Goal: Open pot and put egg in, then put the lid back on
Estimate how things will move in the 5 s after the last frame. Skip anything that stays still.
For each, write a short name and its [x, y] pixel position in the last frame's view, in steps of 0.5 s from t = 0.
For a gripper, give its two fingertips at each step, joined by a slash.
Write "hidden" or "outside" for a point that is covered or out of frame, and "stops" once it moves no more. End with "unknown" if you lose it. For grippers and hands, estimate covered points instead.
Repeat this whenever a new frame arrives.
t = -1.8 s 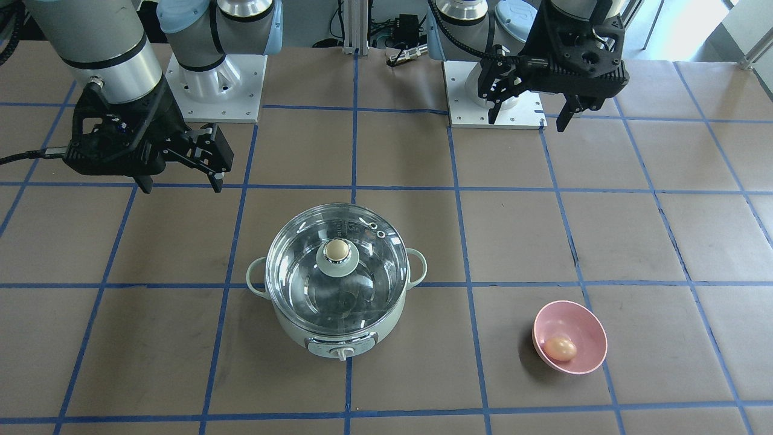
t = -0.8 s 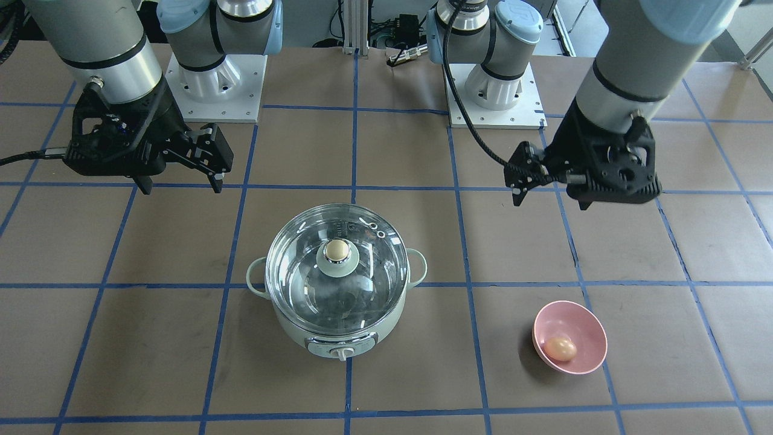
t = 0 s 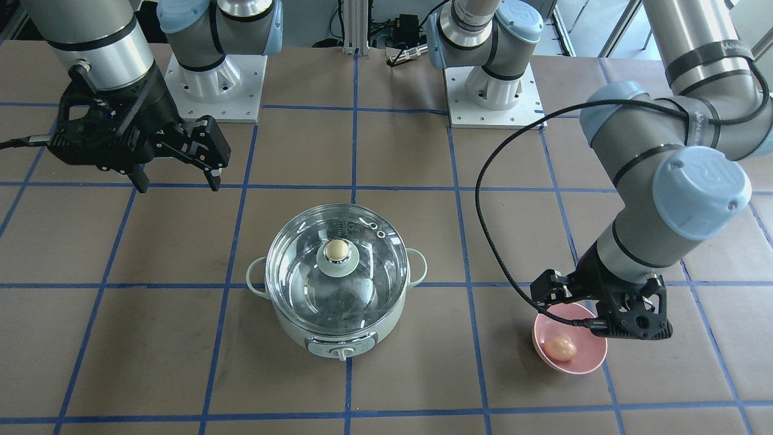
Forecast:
glass pot lid with knob: [337, 267] [337, 267] [337, 267] [337, 267] [337, 267] [337, 267] [339, 268] [340, 268] [322, 264] [298, 257] [185, 216]
brown egg: [560, 349] [560, 349] [560, 349] [560, 349] [560, 349] [560, 349] [560, 349] [560, 349] [562, 350] [564, 350] [576, 320]
robot's left gripper: [595, 310]/[540, 307] [602, 341]/[552, 338] [600, 341]/[554, 340] [594, 338]/[549, 337] [594, 341]/[549, 340] [591, 342]/[546, 341] [588, 344]/[544, 343] [585, 344]/[542, 343] [579, 346]/[545, 345] [575, 345]/[546, 344] [592, 321]/[560, 320]
robot's right gripper: [214, 187]/[147, 187] [220, 186]/[152, 187] [264, 203]/[195, 202] [338, 243]/[276, 243] [361, 257]/[305, 254] [358, 256]/[306, 253] [354, 258]/[315, 257] [356, 259]/[325, 258] [357, 255]/[328, 255] [315, 241]/[283, 242] [205, 198]/[168, 200]

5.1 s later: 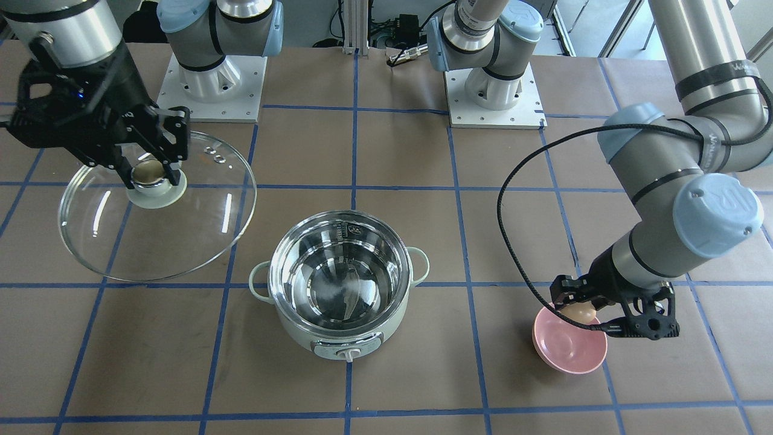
glass pot lid with knob: [157, 205] [133, 197] [109, 188] [97, 184] [98, 185] [97, 184] [95, 184] [125, 189] [182, 204] [287, 242] [313, 252]
brown egg: [579, 313] [489, 301] [399, 289] [353, 283] stops
robot's left gripper: [591, 308]/[558, 308] [494, 271]/[458, 274] [385, 269]/[351, 274] [365, 279]/[332, 282] [365, 282]/[333, 286] [372, 277]/[325, 282] [379, 229]/[326, 233] [459, 150]/[401, 150] [544, 131]/[484, 127] [565, 143]/[504, 139] [565, 143]/[503, 139]
robot's right gripper: [178, 184]/[139, 186] [114, 158]/[73, 161] [110, 156]/[69, 160] [111, 155]/[70, 160] [112, 156]/[71, 160] [107, 156]/[67, 161] [107, 156]/[66, 160] [115, 158]/[75, 160] [198, 177]/[161, 178] [300, 221]/[267, 220] [350, 248]/[320, 245]

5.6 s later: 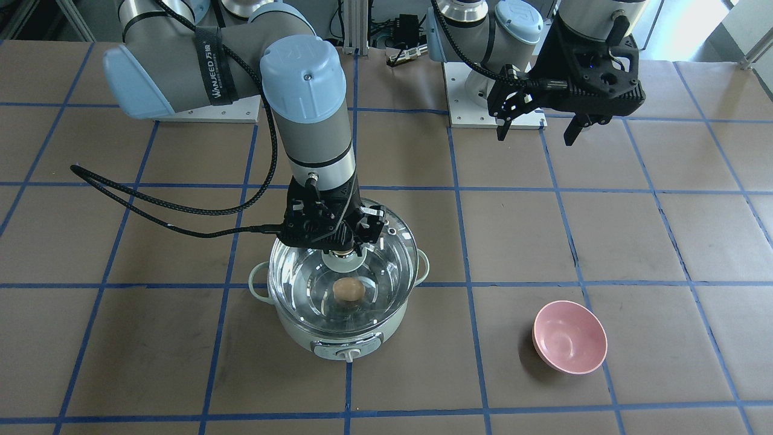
robot's right gripper: [357, 255]/[328, 252] [357, 258]/[328, 255] [356, 258]/[327, 255] [355, 258]/[327, 256] [355, 260]/[326, 258] [355, 261]/[326, 259] [359, 261]/[321, 258] [356, 257]/[302, 255] [249, 189]/[182, 192] [225, 133]/[156, 136] [225, 133]/[157, 137]

